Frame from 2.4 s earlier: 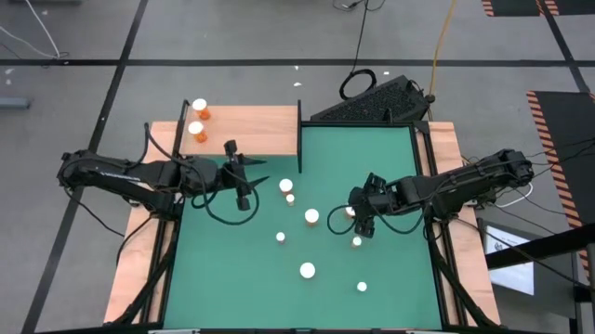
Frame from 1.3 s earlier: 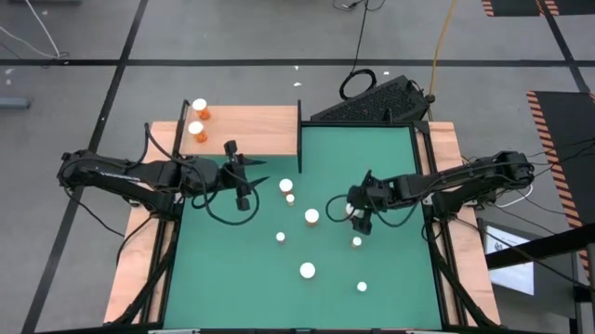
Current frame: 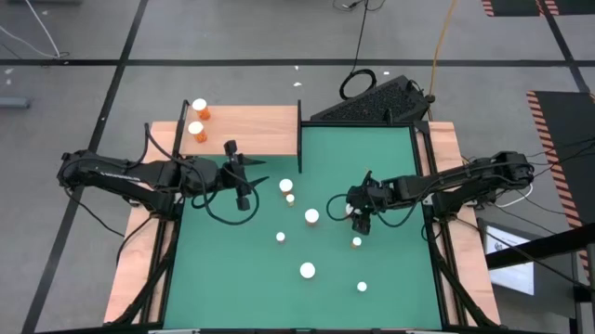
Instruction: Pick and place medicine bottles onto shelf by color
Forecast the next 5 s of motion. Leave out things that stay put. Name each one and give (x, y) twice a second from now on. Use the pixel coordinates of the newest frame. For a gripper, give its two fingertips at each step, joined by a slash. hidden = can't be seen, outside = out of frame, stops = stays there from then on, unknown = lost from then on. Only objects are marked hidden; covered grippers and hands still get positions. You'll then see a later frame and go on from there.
orange pill bottle with white cap: (351, 213) (350, 213) (346, 212) (336, 201) (327, 193) (324, 191) (323, 191) (324, 189) (325, 189) (327, 185) (332, 181)
robot's left gripper: (267, 162)/(270, 176) (267, 162)/(270, 176) (268, 160)/(272, 173) (294, 181)/(293, 205) (313, 180)/(313, 206) (315, 185)/(315, 204) (315, 185)/(316, 198) (316, 184)/(317, 196) (318, 186)/(318, 199) (323, 181)/(323, 194) (326, 174)/(327, 188)
robot's right gripper: (348, 216)/(352, 204) (347, 216)/(350, 204) (343, 219)/(345, 207) (335, 210)/(336, 197) (329, 200)/(330, 186) (325, 197)/(326, 183) (325, 197)/(326, 183) (325, 203)/(326, 182) (326, 204)/(328, 177) (330, 199)/(333, 171) (347, 199)/(348, 170)

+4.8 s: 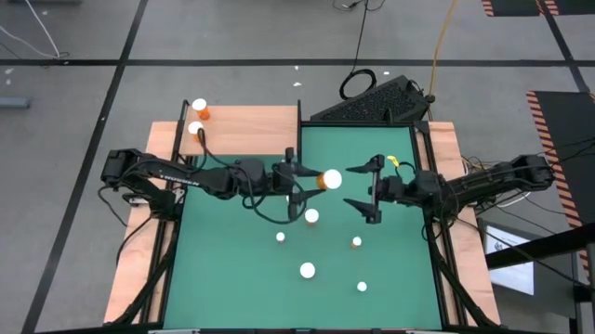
orange pill bottle with white cap: (329, 180) (337, 184) (342, 180) (342, 179) (341, 181) (340, 184) (340, 184) (340, 186) (337, 183) (329, 182) (327, 187)
robot's left gripper: (325, 175)/(326, 189) (334, 181)/(335, 195) (338, 177)/(340, 191) (339, 177)/(340, 190) (339, 177)/(340, 191) (339, 179)/(339, 192) (339, 179)/(339, 192) (338, 186)/(338, 199) (320, 185)/(319, 201) (305, 171)/(306, 186) (323, 179)/(322, 204)
robot's right gripper: (345, 198)/(347, 170) (347, 198)/(348, 170) (345, 196)/(346, 168) (340, 194)/(342, 167) (333, 194)/(334, 175) (332, 193)/(333, 178) (332, 193)/(333, 178) (332, 193)/(332, 179) (329, 190)/(329, 178) (323, 194)/(324, 184) (324, 197)/(324, 187)

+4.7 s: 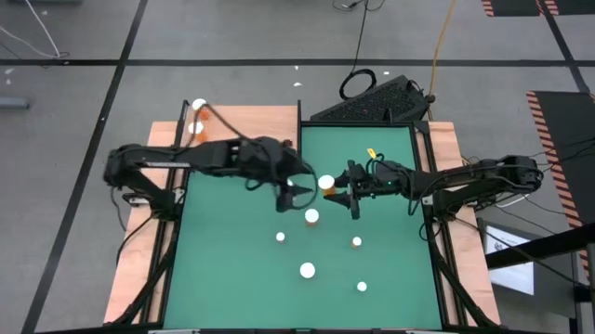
orange pill bottle with white cap: (327, 186) (327, 187) (328, 187) (328, 187) (328, 187) (328, 187) (329, 187) (325, 182) (313, 169) (302, 156) (290, 141)
robot's left gripper: (312, 173)/(313, 190) (326, 169)/(325, 196) (320, 171)/(319, 193) (328, 170)/(328, 192) (328, 178)/(328, 192) (328, 178)/(328, 191) (328, 179)/(328, 191) (328, 179)/(327, 191) (321, 179)/(320, 191) (309, 163)/(310, 176) (283, 127)/(287, 139)
robot's right gripper: (323, 195)/(323, 185) (324, 197)/(324, 187) (324, 197)/(324, 187) (324, 197)/(324, 186) (324, 197)/(324, 186) (324, 197)/(324, 186) (324, 197)/(324, 186) (324, 199)/(324, 180) (333, 192)/(338, 169) (345, 186)/(351, 164) (346, 187)/(351, 164)

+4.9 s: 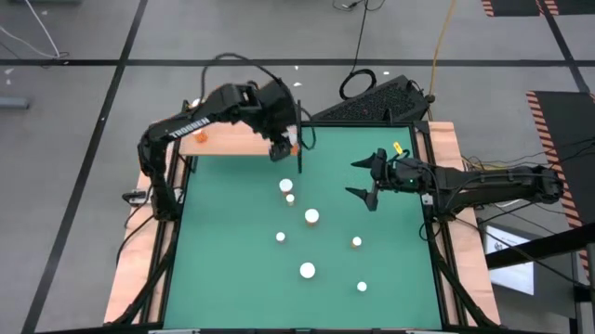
orange pill bottle with white cap: (290, 141) hidden hidden hidden hidden hidden hidden hidden hidden (218, 109) (218, 109)
robot's left gripper: (288, 134)/(291, 146) (262, 106)/(268, 117) (241, 99)/(248, 108) (230, 94)/(239, 102) (227, 103)/(236, 111) (214, 102)/(223, 108) (215, 106)/(224, 113) (215, 104)/(225, 112) (209, 95)/(223, 106) (209, 87)/(224, 100) (227, 122)/(236, 140)
robot's right gripper: (346, 187)/(351, 164) (346, 187)/(351, 164) (346, 187)/(351, 165) (346, 189)/(352, 167) (348, 191)/(354, 170) (346, 188)/(352, 166) (345, 186)/(350, 163) (345, 186)/(350, 163) (345, 186)/(350, 163) (345, 186)/(351, 164) (342, 202)/(345, 180)

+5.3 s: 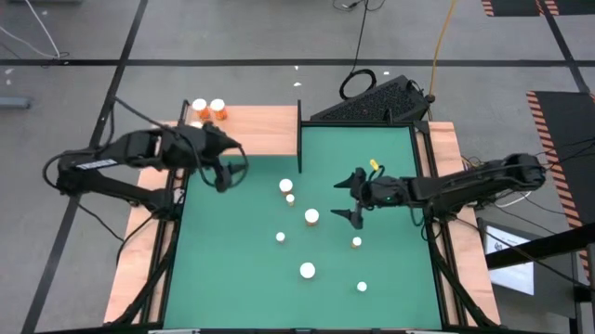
robot's left gripper: (243, 146)/(250, 165) (263, 160)/(268, 181) (267, 169)/(272, 189) (267, 165)/(272, 185) stops
robot's right gripper: (330, 210)/(333, 187) (322, 216)/(323, 195) (320, 223)/(318, 203) (310, 229)/(306, 210) (310, 227)/(307, 213) (315, 226)/(313, 215) (319, 229)/(315, 213) (317, 227)/(314, 211) (314, 229)/(310, 213) (312, 228)/(309, 213) (311, 225)/(309, 215)

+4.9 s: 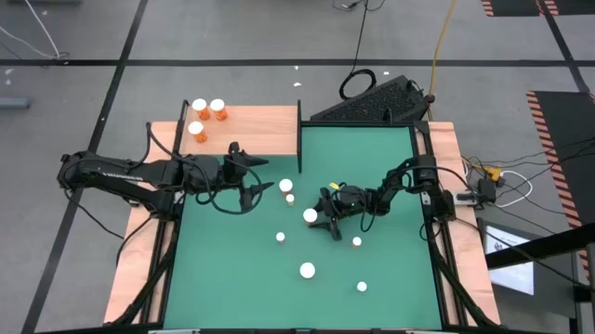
orange pill bottle with white cap: (311, 217) (311, 217) (313, 208) (318, 205) stops
robot's left gripper: (269, 162)/(275, 182) (275, 166)/(280, 185) (287, 178)/(289, 190) (304, 191)/(302, 213) (313, 187)/(312, 210) (318, 190)/(319, 212) (320, 187)/(321, 209) (321, 191)/(322, 211) (319, 195)/(320, 208) stops
robot's right gripper: (311, 225)/(309, 215) (310, 223)/(308, 213) (312, 216)/(312, 206) (317, 214)/(316, 204) (318, 213)/(317, 203) (317, 212)/(317, 201) stops

